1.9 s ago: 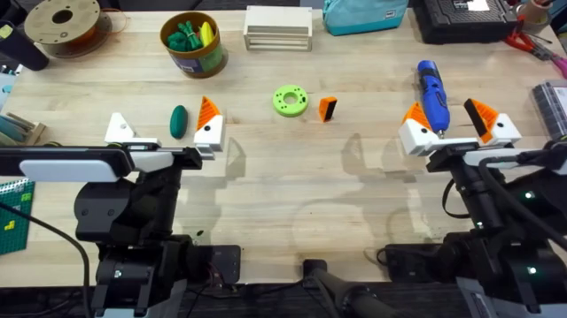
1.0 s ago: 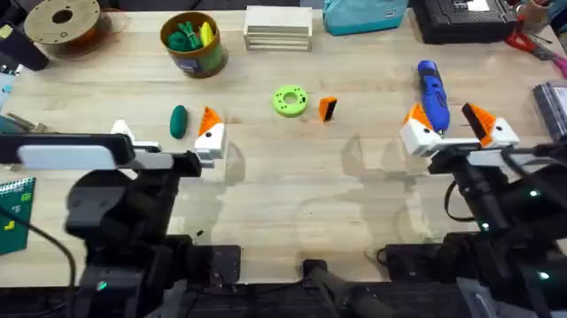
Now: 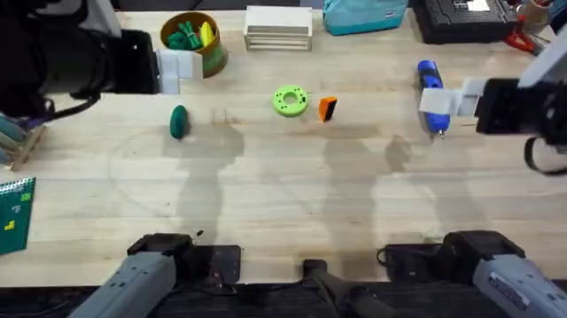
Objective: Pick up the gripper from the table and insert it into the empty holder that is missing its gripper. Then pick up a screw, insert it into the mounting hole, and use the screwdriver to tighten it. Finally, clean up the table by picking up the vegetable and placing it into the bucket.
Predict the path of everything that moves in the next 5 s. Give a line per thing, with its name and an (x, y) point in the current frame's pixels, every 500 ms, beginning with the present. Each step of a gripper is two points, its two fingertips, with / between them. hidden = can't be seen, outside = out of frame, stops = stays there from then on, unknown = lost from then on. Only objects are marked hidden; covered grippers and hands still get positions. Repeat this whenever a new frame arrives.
left gripper: (120, 72)/(197, 67) (131, 90)/(201, 89) (143, 108)/(205, 110) (159, 120)/(202, 126) (151, 118)/(209, 125) (129, 67)/(203, 69) (84, 32)/(193, 24) (75, 45)/(189, 27) (120, 86)/(215, 81) (156, 105)/(240, 114) (187, 108)/(264, 132)
right gripper: (422, 104)/(478, 106) (420, 101)/(477, 102) (419, 98)/(475, 98) stops

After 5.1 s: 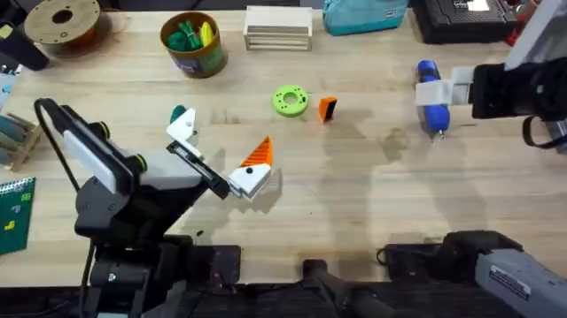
left gripper: (193, 109)/(268, 136) (190, 104)/(267, 134) (195, 108)/(269, 135) (218, 116)/(285, 158) stops
right gripper: (418, 97)/(474, 97) (418, 97)/(474, 97) (418, 97)/(474, 97) (418, 97)/(474, 97) (418, 97)/(474, 97) (418, 93)/(474, 93) (403, 94)/(457, 94) (349, 95)/(397, 93) (307, 110)/(345, 103) (304, 115)/(337, 107) (311, 116)/(330, 111)

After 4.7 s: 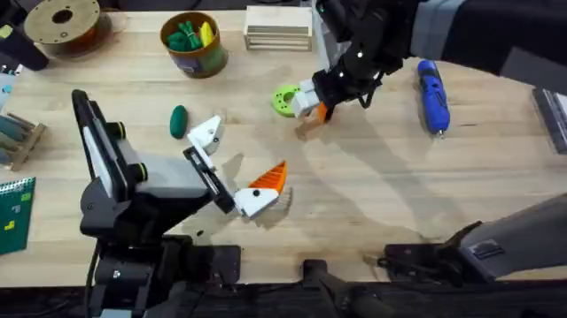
orange gripper finger with black pad: (326, 110) (324, 110) (333, 96) (320, 104) (284, 115) (254, 123) (251, 128) (239, 136) stops
right gripper: (304, 117)/(333, 109) (315, 115)/(327, 112) (328, 94)/(338, 97) (315, 97)/(324, 104) (285, 106)/(293, 117) (261, 111)/(269, 125) (257, 118)/(265, 131) (245, 125)/(253, 138) stops

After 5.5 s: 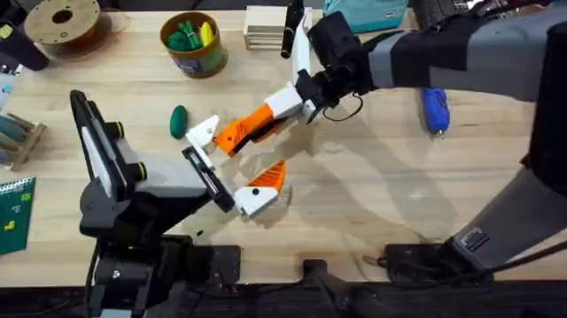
orange gripper finger with black pad: (236, 135) (233, 133) (234, 135) (228, 132) (219, 133) (218, 131) (217, 130) (216, 130) (214, 130) (211, 129) (209, 128)
left gripper: (218, 116)/(284, 159) (219, 116)/(285, 160) (219, 116)/(285, 160) (213, 114)/(281, 154) (212, 114)/(280, 153) (212, 114)/(280, 152) (211, 115)/(279, 150) (210, 116)/(279, 149) (210, 115)/(278, 148) (207, 114)/(275, 146) (204, 114)/(274, 143)
right gripper: (241, 123)/(250, 137) (239, 121)/(248, 135) (240, 123)/(248, 136) (233, 119)/(241, 133) (222, 120)/(234, 136) (219, 118)/(231, 134) (217, 116)/(228, 133) (216, 117)/(228, 133) (213, 117)/(225, 132) (209, 117)/(221, 131) (206, 117)/(218, 130)

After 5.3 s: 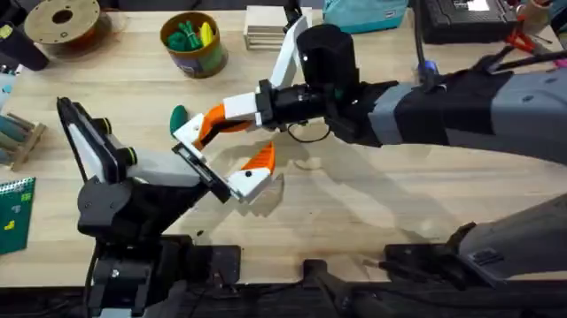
orange gripper finger with black pad: (207, 128) (210, 129) (212, 130) (221, 133) (225, 135) stops
left gripper: (203, 113)/(273, 141) (205, 114)/(275, 144) (208, 114)/(276, 147) (216, 116)/(283, 157) (220, 118)/(286, 162) stops
right gripper: (205, 117)/(216, 130) (207, 118)/(219, 132) (209, 119)/(222, 134) (220, 123)/(235, 142) (228, 126)/(242, 145) (232, 126)/(244, 143) (236, 126)/(245, 141) stops

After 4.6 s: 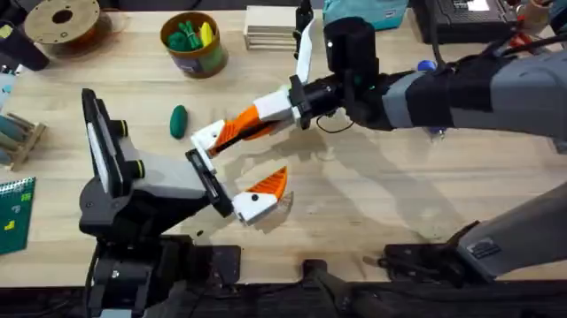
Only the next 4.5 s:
orange gripper finger with black pad: (228, 136) (228, 136) (232, 139) (242, 144) stops
left gripper: (223, 120)/(287, 165) (223, 120)/(287, 166) (229, 122)/(291, 173) (269, 137)/(294, 184) stops
right gripper: (233, 123)/(243, 138) (233, 123)/(243, 138) (229, 124)/(246, 141) (230, 126)/(255, 139) (256, 111)/(276, 124) (283, 95)/(297, 110) (299, 86)/(319, 89) (299, 99)/(317, 100) (290, 103)/(307, 104) (285, 107)/(301, 106)

